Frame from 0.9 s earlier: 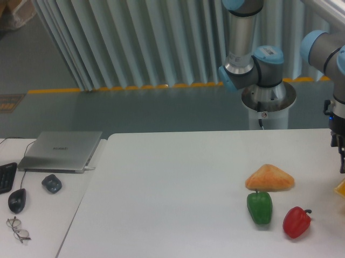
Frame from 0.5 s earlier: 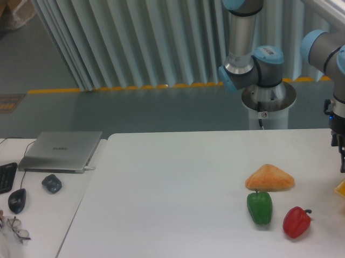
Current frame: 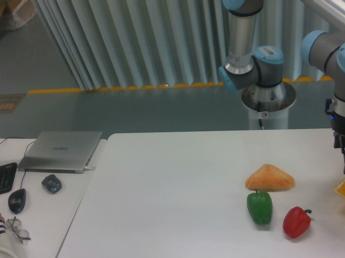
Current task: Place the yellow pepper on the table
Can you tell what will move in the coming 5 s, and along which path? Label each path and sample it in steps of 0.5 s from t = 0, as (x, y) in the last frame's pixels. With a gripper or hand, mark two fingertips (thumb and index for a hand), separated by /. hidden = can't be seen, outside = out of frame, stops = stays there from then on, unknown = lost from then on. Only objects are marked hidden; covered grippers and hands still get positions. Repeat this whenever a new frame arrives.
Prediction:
human hand: (4, 220)/(1, 214) (28, 225)/(18, 219) outside outside outside outside outside outside outside outside outside
gripper: outside/(338, 148) outside outside outside outside outside outside outside outside outside (329, 161)/(323, 156)

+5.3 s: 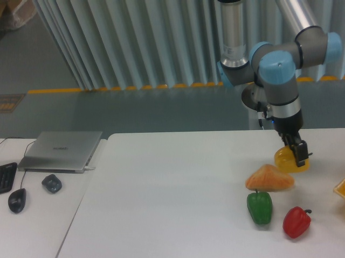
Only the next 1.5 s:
yellow bell pepper: (291, 160) (292, 173) (297, 186) (295, 192)
gripper: (294, 160)/(289, 154) (299, 175)/(294, 168) (306, 189)/(299, 179) (311, 192)/(296, 171)

